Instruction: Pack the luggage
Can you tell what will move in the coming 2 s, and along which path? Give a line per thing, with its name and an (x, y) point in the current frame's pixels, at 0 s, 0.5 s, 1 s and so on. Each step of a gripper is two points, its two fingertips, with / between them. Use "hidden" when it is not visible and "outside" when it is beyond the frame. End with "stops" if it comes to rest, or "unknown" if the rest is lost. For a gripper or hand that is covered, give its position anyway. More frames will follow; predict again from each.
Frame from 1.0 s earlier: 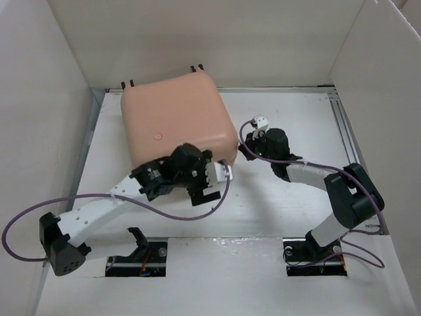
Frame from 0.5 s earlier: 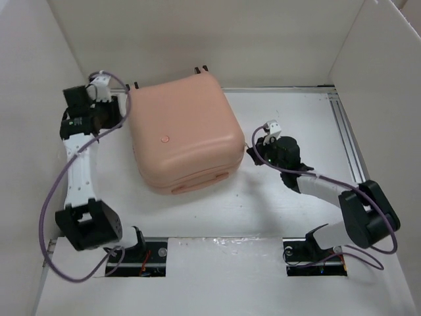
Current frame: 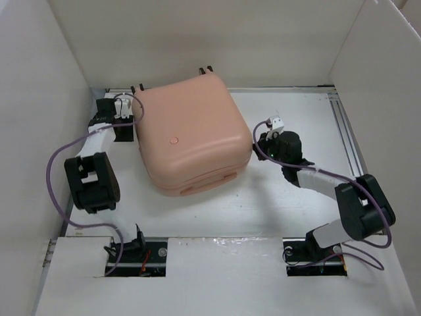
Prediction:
pink hard-shell suitcase: (193, 133) (212, 126) (227, 119) (235, 117) (233, 117)
robot's left gripper: (126, 139)/(133, 139) (146, 126)/(154, 128) (170, 130)/(177, 132) (175, 140)/(181, 142) (146, 121)/(160, 123)
robot's right gripper: (253, 145)/(253, 145) (262, 150)/(262, 150) (272, 155)/(272, 155) (281, 147)/(281, 147) (308, 145)/(333, 148)

